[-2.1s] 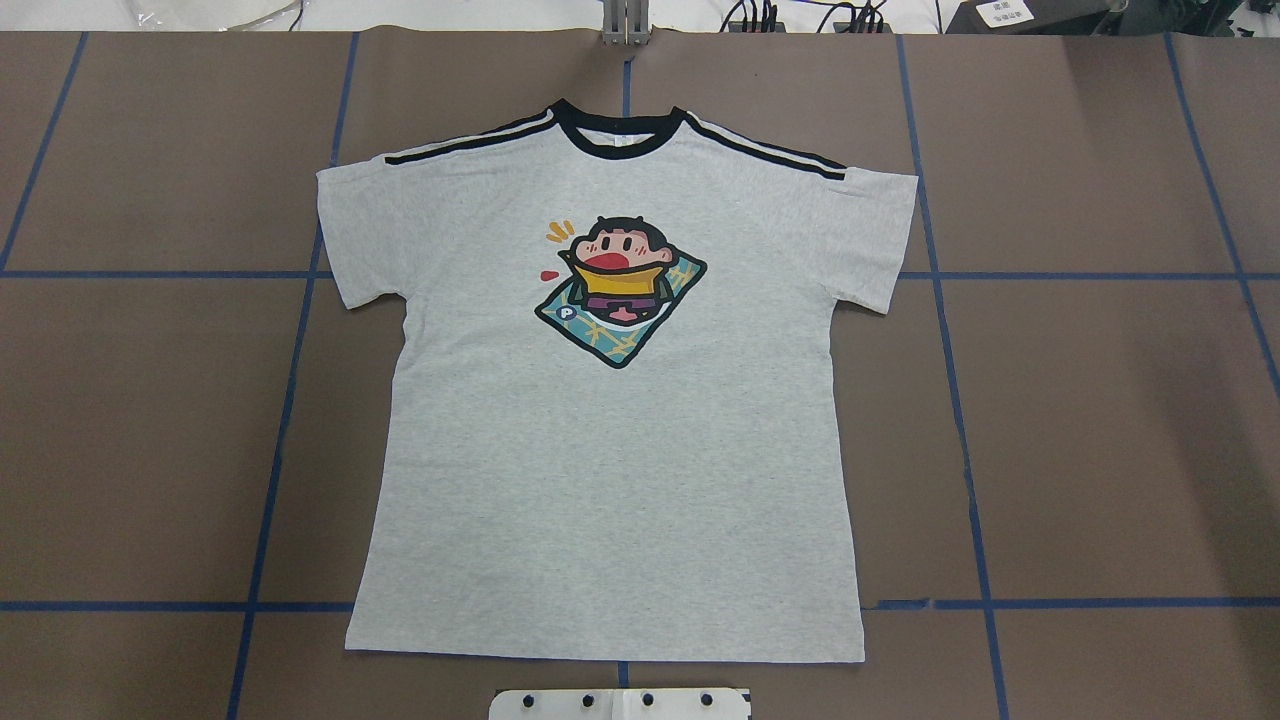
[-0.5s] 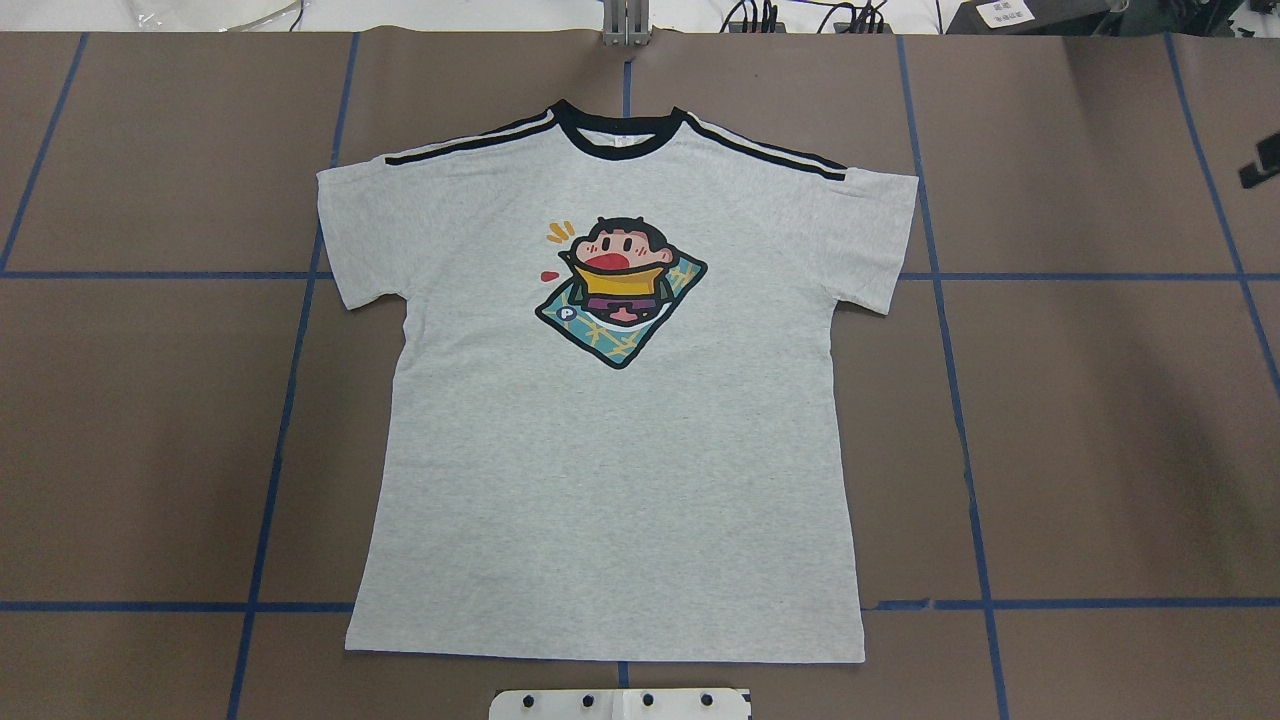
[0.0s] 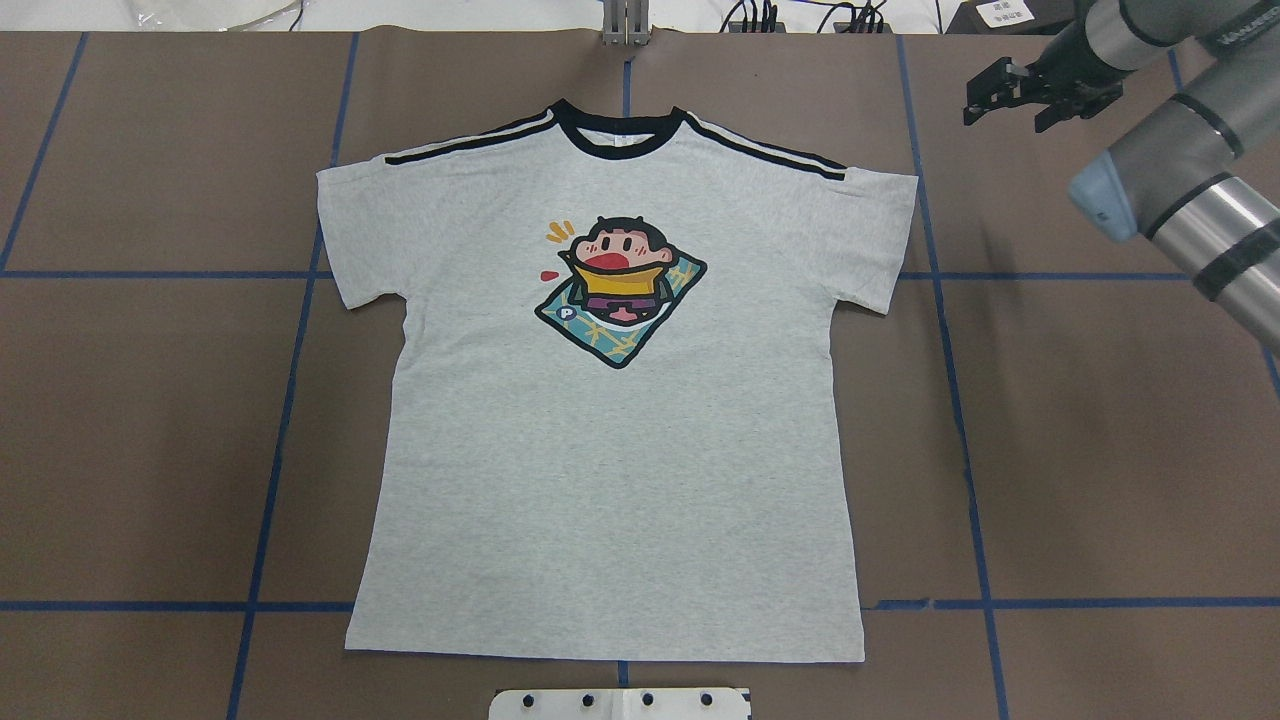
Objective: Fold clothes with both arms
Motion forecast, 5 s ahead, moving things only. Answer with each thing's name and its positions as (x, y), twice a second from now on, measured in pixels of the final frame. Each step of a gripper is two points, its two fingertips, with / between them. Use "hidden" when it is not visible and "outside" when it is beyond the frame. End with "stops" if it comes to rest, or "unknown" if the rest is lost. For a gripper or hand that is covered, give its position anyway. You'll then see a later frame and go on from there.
robot's right gripper: (970, 120)/(1036, 126) (896, 127)/(956, 134) (866, 163)/(919, 170) (869, 164)/(920, 170) (882, 171)/(929, 177) (889, 175)/(925, 180) (893, 180)/(924, 184) (904, 181)/(905, 181) (874, 153)/(874, 153) (790, 122)/(791, 122) (742, 140)/(743, 140)

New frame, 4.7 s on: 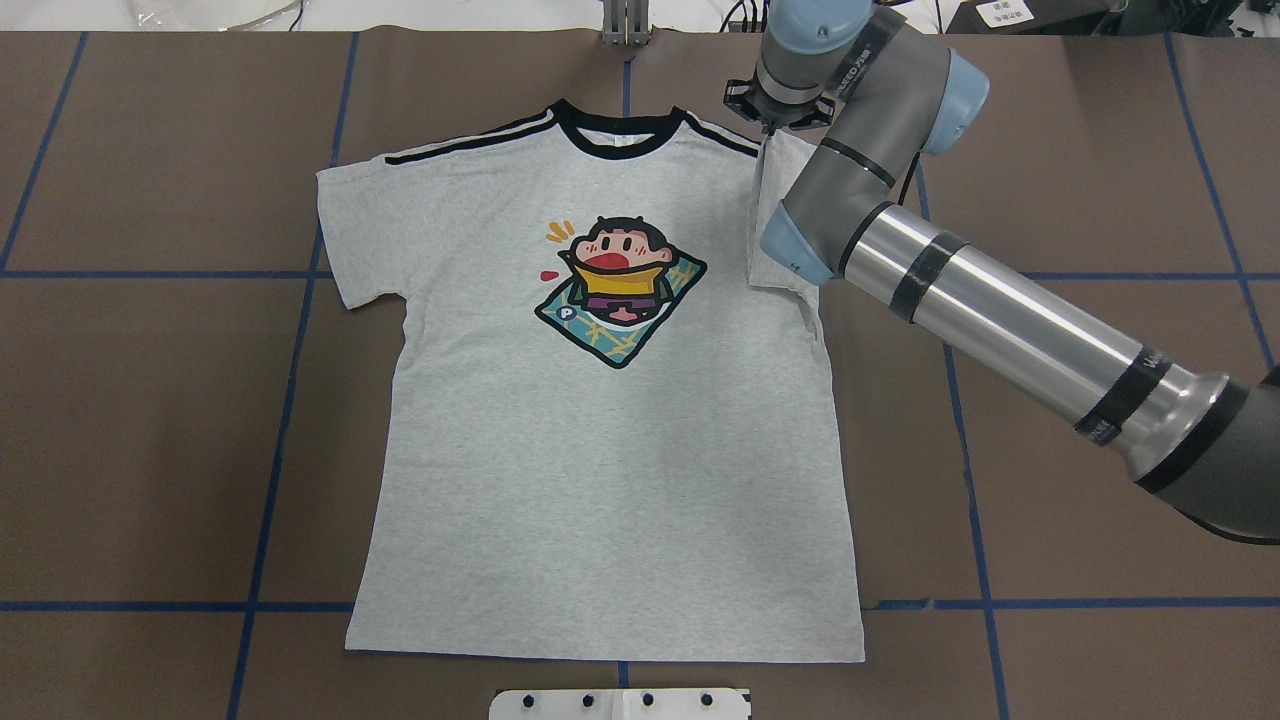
robot's left gripper: outside outside outside outside (11, 59)/(76, 81) (147, 107)/(213, 109) (245, 148)/(307, 143) (292, 174)/(348, 166) (308, 185)/(358, 179) stops
robot's right gripper: (769, 128)/(770, 128) (736, 142)/(738, 143) (714, 122)/(761, 130) (813, 35)/(890, 37) (1032, 48)/(1109, 40) (1091, 91)/(1166, 82) (1096, 98)/(1170, 89) (1093, 102)/(1167, 94) stops

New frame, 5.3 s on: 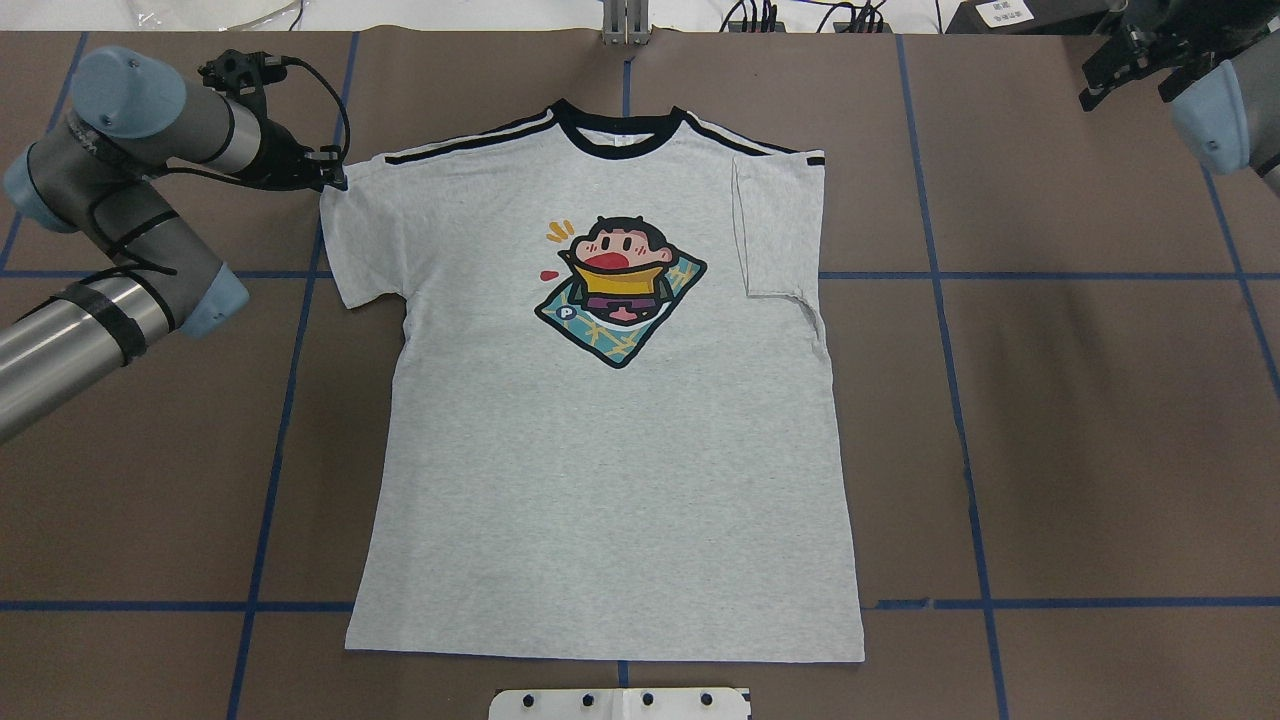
robot's left gripper: (329, 187)/(342, 186) (343, 178)/(344, 178) (369, 157)/(370, 157) (451, 162)/(453, 161) (518, 174)/(521, 173) (502, 179)/(547, 171) (437, 222)/(506, 220) (364, 300)/(434, 300) (335, 428)/(407, 427) (326, 549)/(395, 545) (330, 623)/(398, 614)
robot's right gripper: (1086, 105)/(1159, 96) (1085, 104)/(1158, 95) (1085, 105)/(1159, 96) (1084, 105)/(1158, 96) (1082, 106)/(1155, 97) (1080, 107)/(1153, 98) (1040, 124)/(1114, 124) (983, 253)/(1059, 270) (878, 446)/(958, 473) (834, 550)/(914, 579) (835, 562)/(914, 590)

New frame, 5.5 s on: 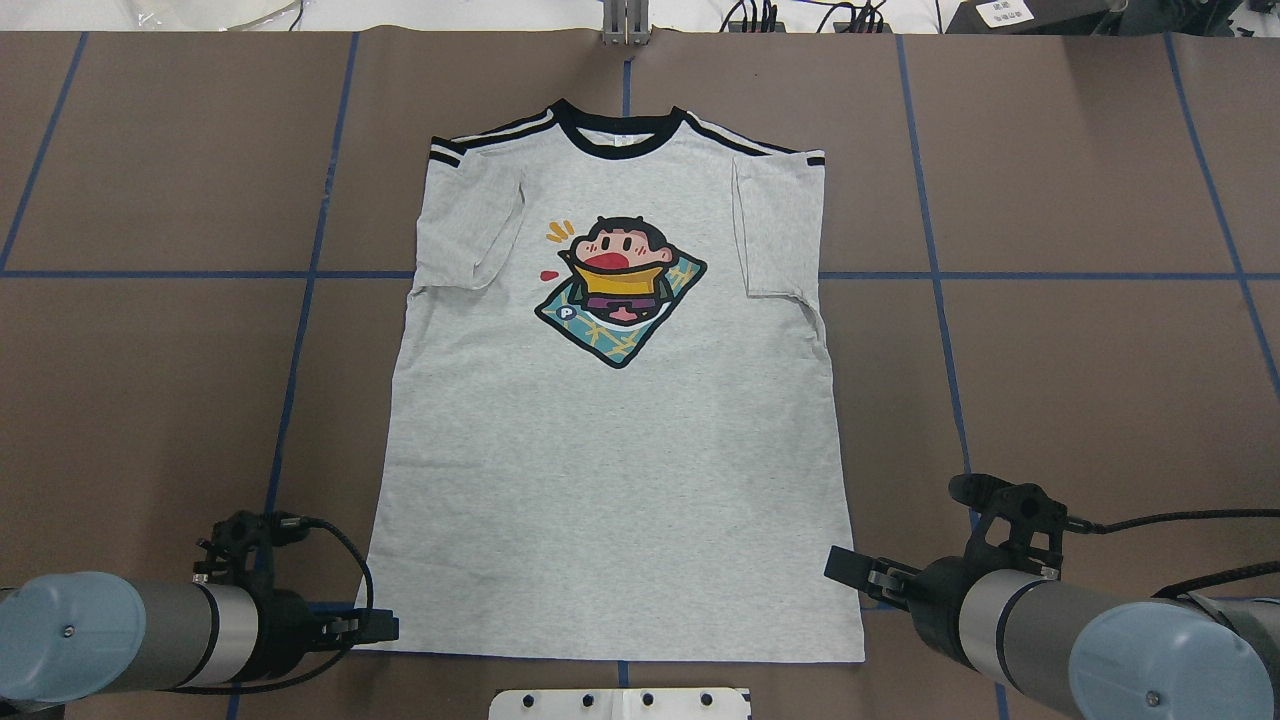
robot's left gripper: (338, 638)/(394, 631) (355, 636)/(383, 633) (349, 637)/(358, 636) (323, 645)/(356, 641) (329, 650)/(359, 647) (339, 651)/(367, 647) (348, 649)/(373, 646) (350, 645)/(368, 643) (362, 638)/(364, 638) (380, 622)/(382, 622) (385, 611)/(387, 611)
robot's right gripper: (835, 562)/(915, 590) (835, 562)/(915, 590) (834, 563)/(914, 591) (834, 564)/(914, 592) (835, 564)/(915, 592) (836, 565)/(915, 592) (837, 565)/(916, 592) (837, 566)/(917, 594) (846, 576)/(926, 604) (858, 588)/(930, 618) (859, 609)/(910, 632)

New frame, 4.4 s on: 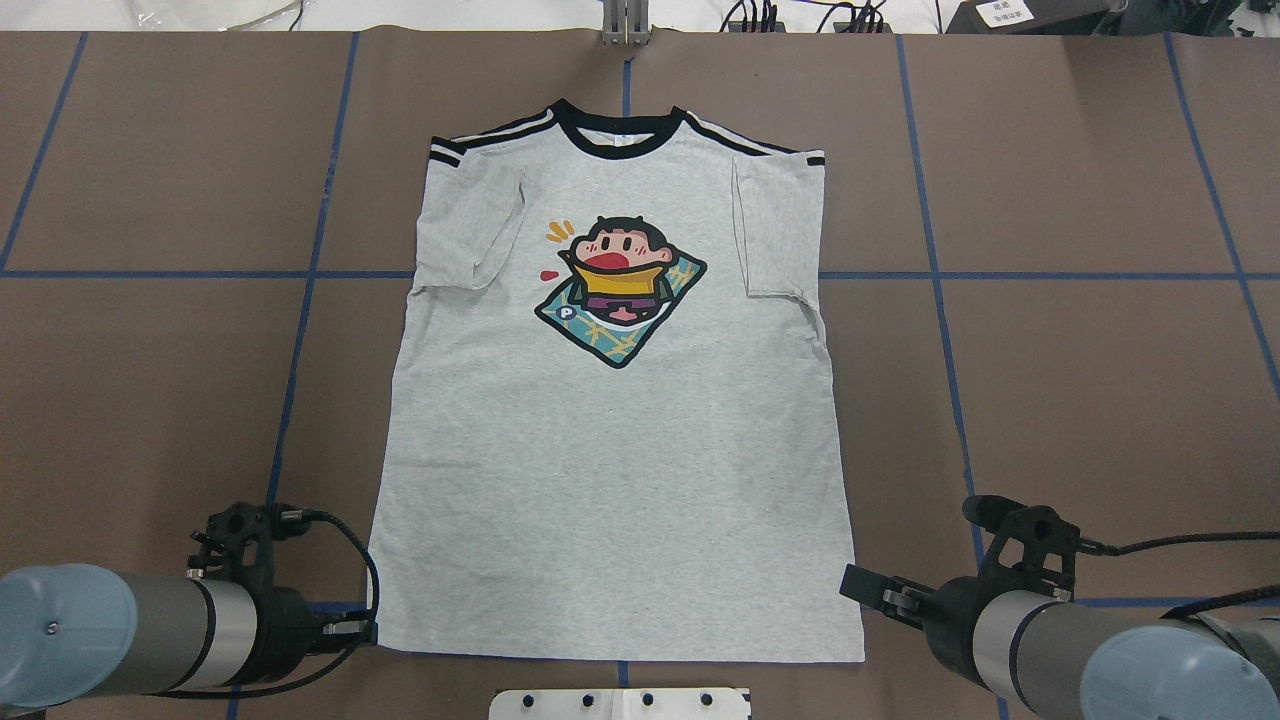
grey cartoon T-shirt: (616, 396) (617, 395) (618, 394) (618, 394) (618, 394) (618, 394) (618, 394) (618, 394) (618, 394) (618, 394) (624, 443)
robot's left gripper: (378, 627)/(379, 627) (384, 613)/(386, 613) (387, 607)/(388, 607) (386, 606)/(388, 605) (383, 606)/(385, 606) (381, 607)/(383, 606) (381, 607)/(383, 607) (382, 607)/(384, 607) (383, 607)/(385, 607) (385, 610)/(387, 610) (354, 645)/(356, 645)
robot's right gripper: (856, 585)/(931, 615) (859, 601)/(920, 629) (843, 630)/(893, 650) (840, 641)/(887, 658) (843, 648)/(881, 661) (847, 650)/(876, 659) (837, 653)/(864, 661) (832, 650)/(859, 659) (848, 653)/(866, 658) (853, 649)/(854, 650) (926, 653)/(927, 654)

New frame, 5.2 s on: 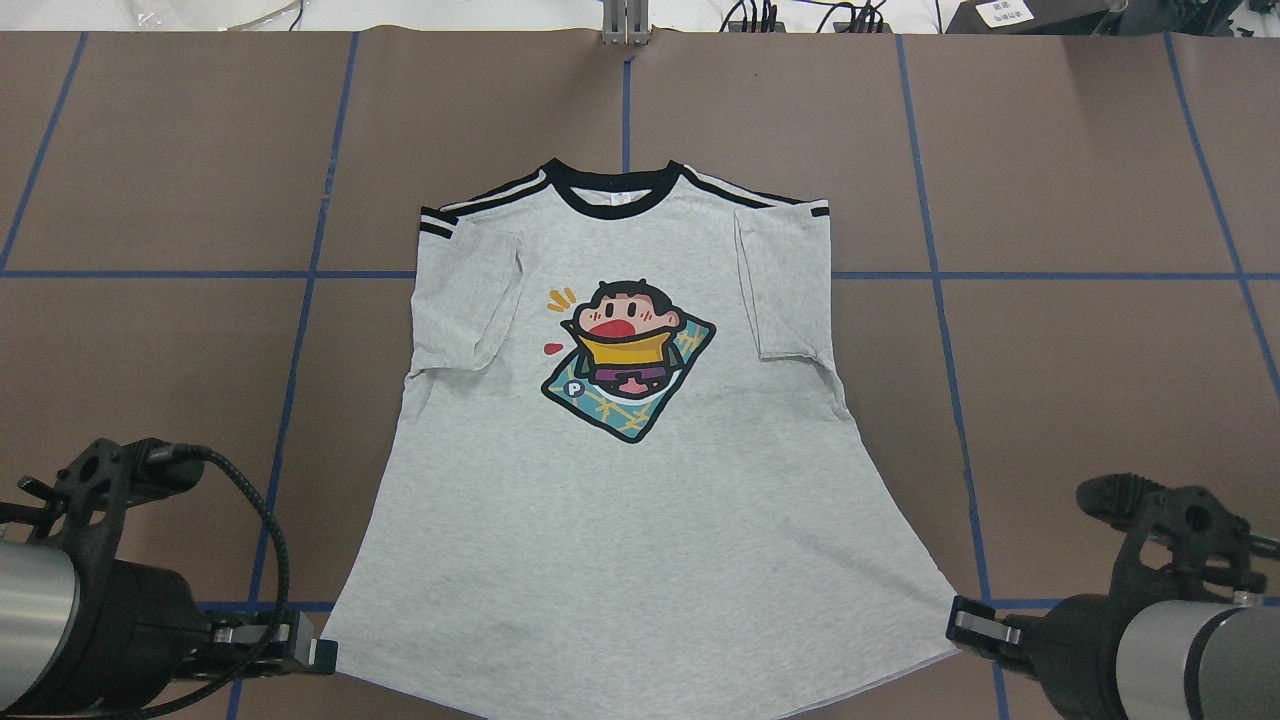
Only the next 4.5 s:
grey cartoon T-shirt: (628, 472) (630, 396) (632, 325) (628, 316) (626, 308) stops
robot's left gripper: (332, 654)/(334, 654) (406, 462)/(408, 461) (381, 271)/(383, 270) (393, 215)/(395, 215) (410, 192)/(412, 192) (412, 195)/(414, 195) (416, 205)/(417, 205) (402, 206)/(436, 209) (361, 249)/(426, 257) (372, 359)/(433, 362)
robot's right gripper: (961, 637)/(963, 637) (921, 477)/(922, 477) (897, 270)/(899, 270) (851, 167)/(853, 168) (835, 146)/(836, 147) (829, 175)/(830, 175) (821, 203)/(823, 203) (824, 183)/(861, 188) (843, 157)/(916, 163) (846, 157)/(918, 163)

